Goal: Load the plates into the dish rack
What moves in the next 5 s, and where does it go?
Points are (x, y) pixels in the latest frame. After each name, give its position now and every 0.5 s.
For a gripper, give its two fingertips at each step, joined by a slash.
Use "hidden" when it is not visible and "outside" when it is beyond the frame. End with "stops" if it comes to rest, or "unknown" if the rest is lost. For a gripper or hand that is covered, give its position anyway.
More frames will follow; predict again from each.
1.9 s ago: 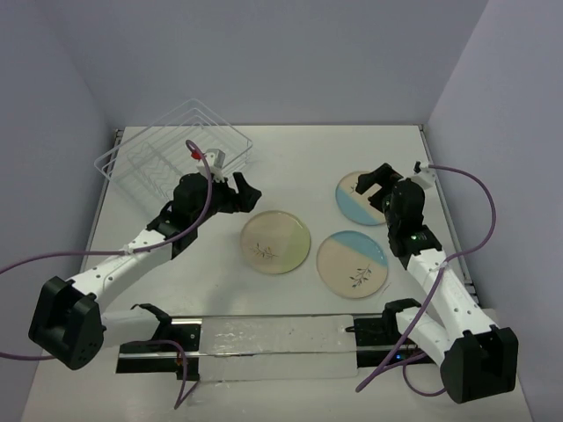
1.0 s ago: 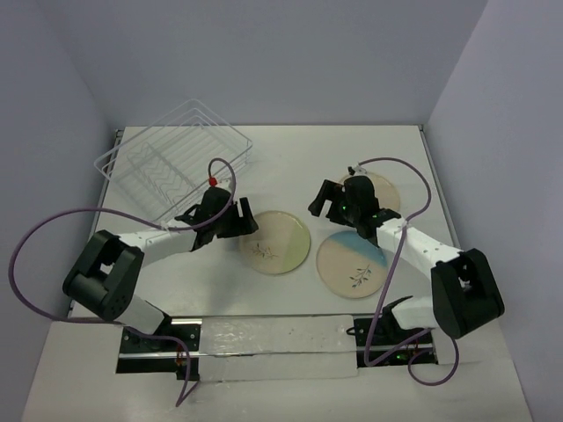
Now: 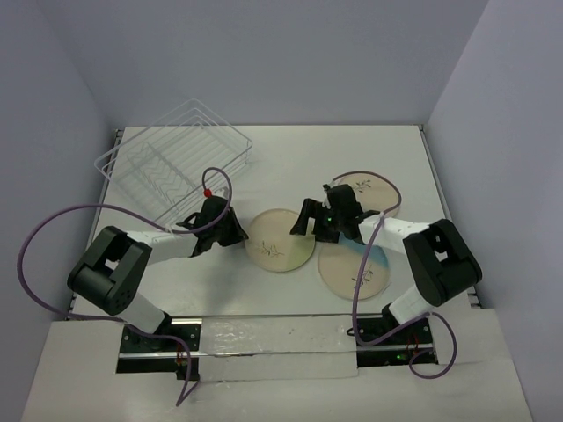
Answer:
green and cream plate: (280, 240) (278, 238) (278, 232) (281, 233) (286, 221) (289, 212) (298, 197) (300, 189) (292, 169) (220, 118) (150, 114)
robot's left gripper: (246, 237)/(246, 237) (246, 236)/(246, 236) (249, 238)/(249, 238) (250, 242)/(250, 242) (237, 198)/(261, 200) (265, 146)/(283, 170) (281, 168)/(289, 196) (287, 188)/(288, 191) (287, 169)/(288, 172) (230, 121)/(232, 124) (133, 104)/(136, 106)
robot's right gripper: (291, 232)/(312, 238) (293, 231)/(310, 236) (283, 221)/(295, 225) (288, 228)/(291, 228) (294, 205)/(297, 204) (294, 198)/(296, 195) (303, 193)/(304, 190) (306, 186)/(306, 182) (312, 169)/(324, 147) (321, 152)/(341, 131) (325, 149)/(350, 128)

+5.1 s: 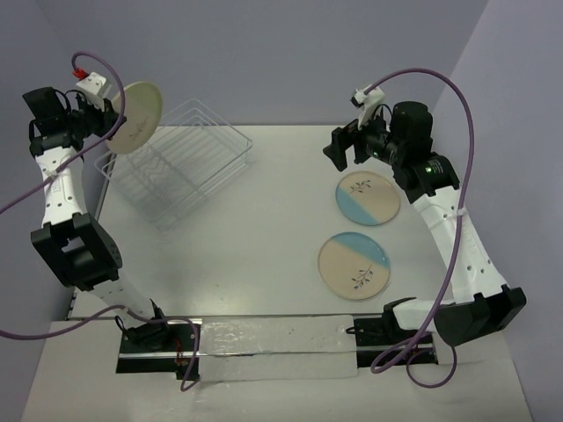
green and cream plate: (134, 118) (126, 140) (128, 145) (141, 152) stops
robot's left gripper: (122, 115)/(125, 117) (116, 136)/(119, 138) (117, 141)/(119, 142) (134, 147)/(137, 149) (121, 136)/(137, 147) (87, 94)/(119, 102) (143, 53)/(177, 51) (260, 118)/(287, 122) (293, 202)/(311, 209) (311, 240)/(324, 248) (320, 244)/(325, 248)
robot's right gripper: (325, 149)/(351, 130) (326, 149)/(353, 132) (327, 149)/(354, 133) (326, 151)/(353, 137) (325, 156)/(352, 142) (331, 147)/(361, 142) (355, 159)/(383, 170) (378, 183)/(401, 201) (377, 226)/(397, 247) (371, 248)/(390, 270) (367, 247)/(385, 268)

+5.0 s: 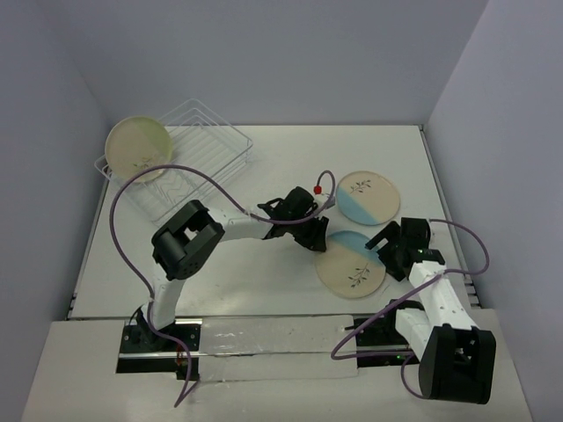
blue and cream plate: (350, 265) (346, 259) (342, 248) (340, 240) (345, 241) (353, 228) (336, 204) (324, 200) (315, 202) (305, 196) (279, 147)
robot's left gripper: (319, 245)/(325, 250) (320, 239)/(320, 239) (315, 232)/(315, 232) (316, 233)/(316, 233) (312, 236)/(319, 239) (285, 196)/(304, 202) (289, 193)/(300, 202) (297, 195)/(303, 206) (296, 205)/(296, 206) (292, 190)/(292, 191) (272, 133)/(274, 135)
robot's right gripper: (367, 248)/(385, 269) (366, 252)/(380, 266) (364, 242)/(374, 250) (349, 227)/(357, 233) (356, 233)/(359, 235) (367, 219)/(369, 221) (350, 194)/(352, 195) (337, 187)/(338, 188) (329, 190)/(331, 190) (338, 183)/(352, 186) (356, 182)/(375, 187)

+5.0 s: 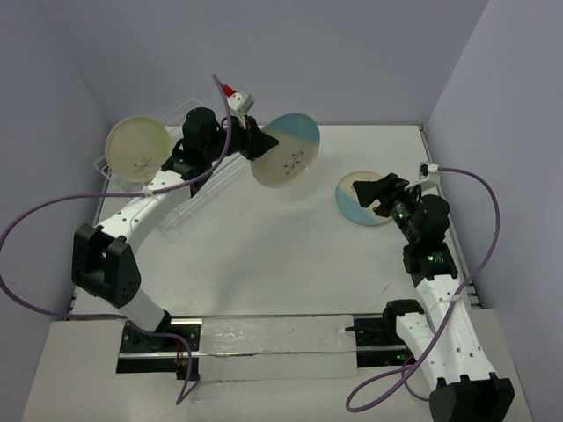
blue and cream plate: (285, 150) (200, 109) (151, 125) (141, 138) (145, 144) (148, 146) (151, 149) (152, 158) stops
robot's left gripper: (275, 137)/(277, 139) (194, 97)/(198, 98) (128, 104)/(132, 105) (134, 123)/(137, 126) (140, 131)/(142, 134) (144, 133)/(146, 135) (146, 136)/(149, 138) (147, 147)/(150, 149) (146, 146)/(152, 152) (137, 132)/(154, 144) (107, 98)/(138, 106)
robot's right gripper: (356, 181)/(374, 187) (363, 186)/(387, 195) (370, 190)/(395, 201) (369, 194)/(395, 205) (368, 193)/(395, 203) (368, 193)/(395, 203) (368, 193)/(394, 204) (370, 193)/(396, 204) (370, 193)/(396, 204) (371, 192)/(397, 204) (377, 190)/(402, 205)

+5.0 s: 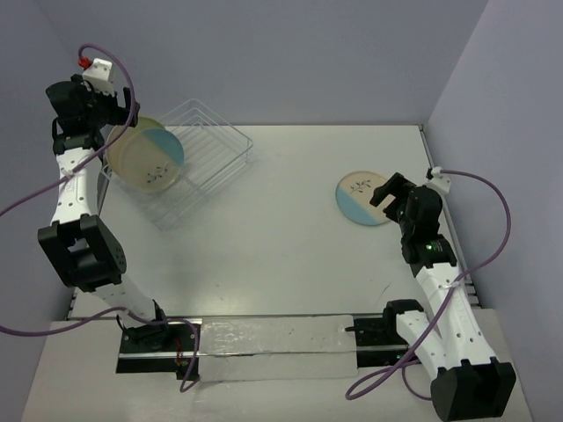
blue and cream plate: (368, 199) (368, 199) (368, 199) (368, 199) (368, 199) (360, 196) (350, 192) (348, 192) (344, 190) (340, 180) (338, 178)
robot's left gripper: (107, 96)/(139, 104) (191, 58)/(223, 64) (286, 116)/(311, 124) (316, 166)/(336, 170) (325, 171)/(345, 176) (318, 179)/(337, 182) (314, 182)/(324, 183) (318, 181)/(318, 181) (315, 179)/(315, 179) stops
robot's right gripper: (377, 189)/(403, 204) (371, 183)/(395, 199) (384, 174)/(404, 193) (390, 186)/(408, 205) (383, 187)/(401, 206) (373, 187)/(390, 203) (361, 185)/(379, 199) (364, 180)/(383, 194) (356, 178)/(374, 191) (352, 158)/(370, 170) (347, 158)/(363, 169)

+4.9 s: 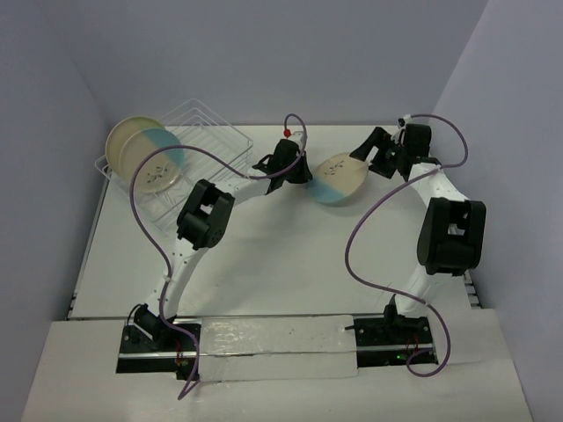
blue and cream plate: (339, 178) (334, 175) (340, 178) (333, 188) (317, 207) (311, 208) (306, 198) (260, 145) (188, 115) (159, 140) (162, 163)
robot's left gripper: (311, 178)/(311, 178) (311, 179)/(311, 179) (294, 179)/(314, 180) (278, 168)/(292, 183) (284, 179)/(288, 200) (295, 198)/(294, 201) (293, 188)/(293, 190) (261, 138)/(263, 140) (177, 98)/(180, 101) (151, 125)/(154, 127) (159, 148)/(161, 150)
robot's right gripper: (350, 155)/(367, 167) (337, 162)/(346, 169) (346, 167)/(349, 169) (340, 171)/(343, 171) (323, 194)/(325, 192) (314, 198)/(316, 195) (317, 186)/(328, 176) (334, 168)/(356, 163) (350, 173)/(378, 178) (356, 174)/(385, 180) (357, 177)/(386, 183)

